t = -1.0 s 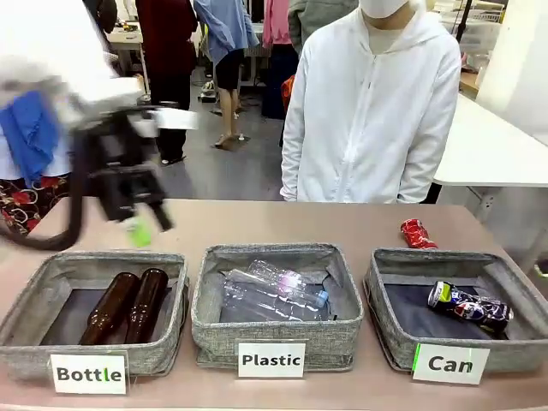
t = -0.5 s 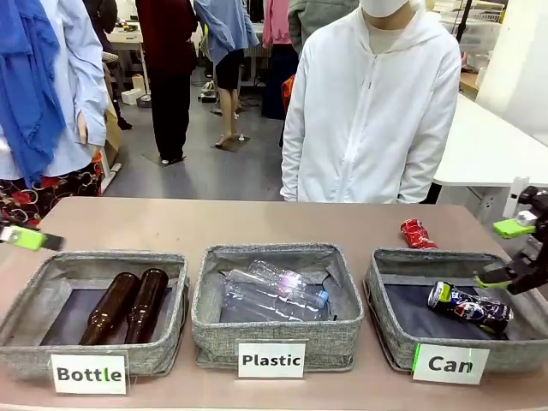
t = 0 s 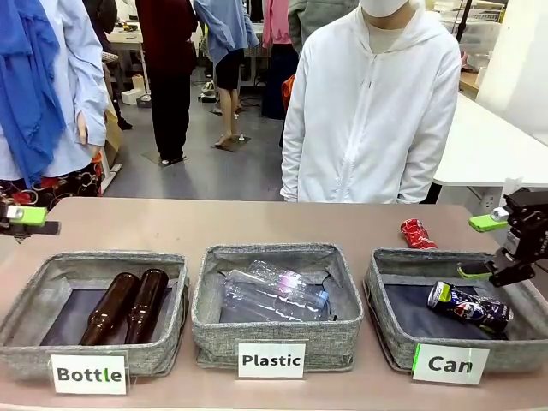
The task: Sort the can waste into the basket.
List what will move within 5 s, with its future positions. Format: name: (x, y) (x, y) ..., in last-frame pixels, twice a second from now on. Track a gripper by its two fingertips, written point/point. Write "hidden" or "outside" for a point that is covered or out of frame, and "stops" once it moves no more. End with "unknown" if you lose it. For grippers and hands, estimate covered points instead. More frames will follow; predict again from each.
robot's left gripper: (48, 214)/(62, 223) (39, 225)/(56, 231) stops
robot's right gripper: (462, 271)/(471, 225) (465, 275)/(475, 228) (478, 271)/(475, 235) (516, 217)/(480, 208) (519, 214)/(478, 210) (497, 191)/(470, 198) (464, 205)/(440, 212) (437, 223)/(414, 228) (434, 232)/(410, 239) (431, 236)/(408, 243) (425, 240)/(407, 245)

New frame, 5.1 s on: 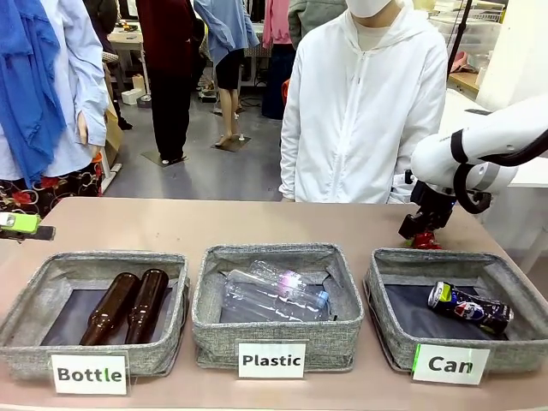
crushed red can: (425, 240) (434, 240) (441, 224) (457, 219) (490, 230) (508, 248) (502, 255) (483, 279) (466, 313) stops
robot's right gripper: (421, 242)/(409, 245) (419, 245)/(413, 247) (412, 243)/(412, 243) (432, 201)/(432, 201) (456, 237)/(456, 237) (473, 277)/(473, 277) (464, 259)/(494, 285) (460, 255)/(494, 283) (452, 250)/(483, 279) (423, 213)/(441, 217) (398, 187)/(406, 157)

